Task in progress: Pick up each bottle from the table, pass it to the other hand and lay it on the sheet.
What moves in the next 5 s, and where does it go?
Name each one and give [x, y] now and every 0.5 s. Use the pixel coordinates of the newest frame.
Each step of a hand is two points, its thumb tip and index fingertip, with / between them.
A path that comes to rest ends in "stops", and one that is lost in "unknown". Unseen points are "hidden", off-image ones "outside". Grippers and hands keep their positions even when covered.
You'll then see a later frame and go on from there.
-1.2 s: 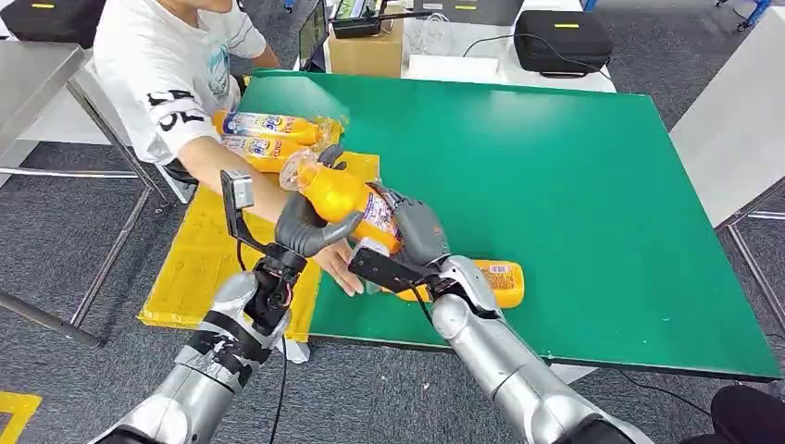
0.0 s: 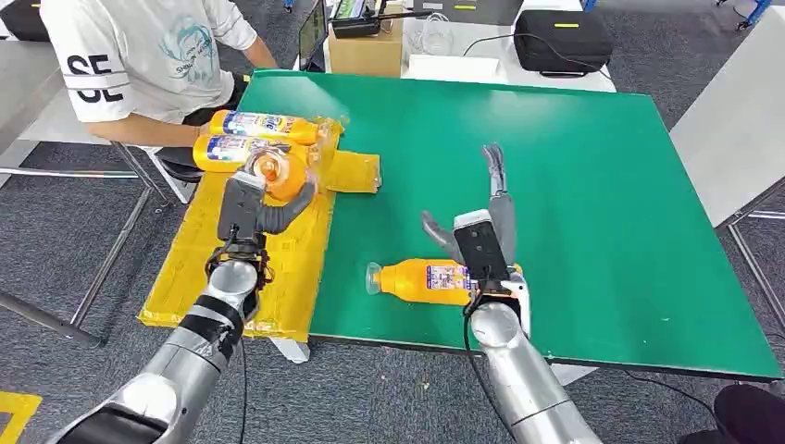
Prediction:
orange detergent bottle: [280, 173] [235, 173] [255, 215] [258, 221] [255, 229] [253, 232] [253, 233] [253, 223] [251, 206] [250, 189] [249, 183]
orange detergent bottle: [448, 282] [448, 282] [448, 282] [448, 282] [448, 282] [448, 282] [447, 281] [444, 269] [439, 250] [435, 232] [421, 203]
left robot hand: [312, 185]/[277, 147] [275, 202]/[273, 155] [282, 245]/[298, 211] [290, 248]/[314, 204] [303, 252]/[301, 188] [300, 246]/[272, 174] [293, 237]/[256, 168] [293, 232]/[254, 167] [295, 228]/[255, 168] [296, 225]/[256, 169] [315, 222]/[273, 167]
right robot hand: [424, 213]/[488, 146] [440, 216]/[512, 147] [439, 217]/[508, 145] [438, 218]/[504, 146] [436, 226]/[490, 163] [441, 241]/[478, 194] [449, 274]/[475, 227] [451, 284]/[473, 235] [449, 273]/[469, 228] [448, 262]/[464, 221] [436, 245]/[451, 203]
human hand on the left: outside outside outside outside outside [208, 90]/[217, 104] [221, 152]/[219, 171] [226, 178]/[219, 199] [221, 152]/[216, 170] [216, 126]/[212, 141] [214, 114]/[211, 130]

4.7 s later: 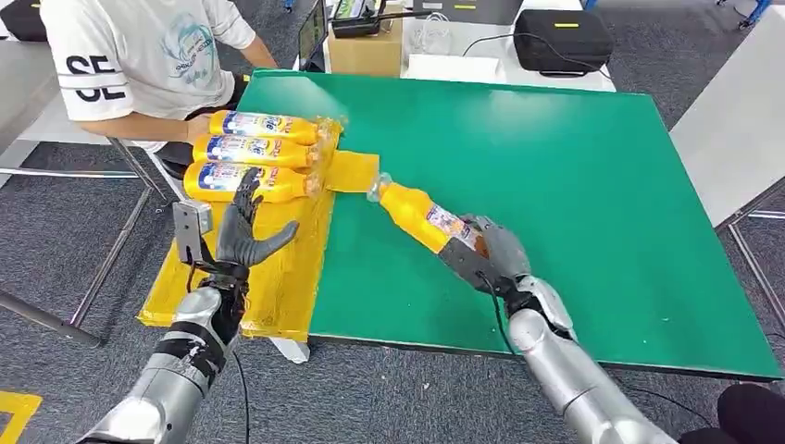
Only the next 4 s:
orange detergent bottle: [433, 224] [416, 192] [388, 183] [366, 186] [352, 195] [335, 200] [311, 208] [284, 220] [256, 233]
left robot hand: [297, 223]/[256, 169] [333, 221]/[296, 163] [360, 215]/[323, 160] [365, 209]/[326, 158] [361, 204]/[337, 152] [348, 192]/[335, 154] [327, 200]/[322, 171] [303, 226]/[310, 195] [280, 251]/[298, 220]
right robot hand: [448, 258]/[462, 218] [429, 238]/[447, 193] [406, 232]/[421, 181] [388, 232]/[399, 177] [375, 236]/[382, 182] [372, 244]/[385, 182] [388, 240]/[419, 172] [414, 228]/[463, 159] [440, 217]/[507, 147]

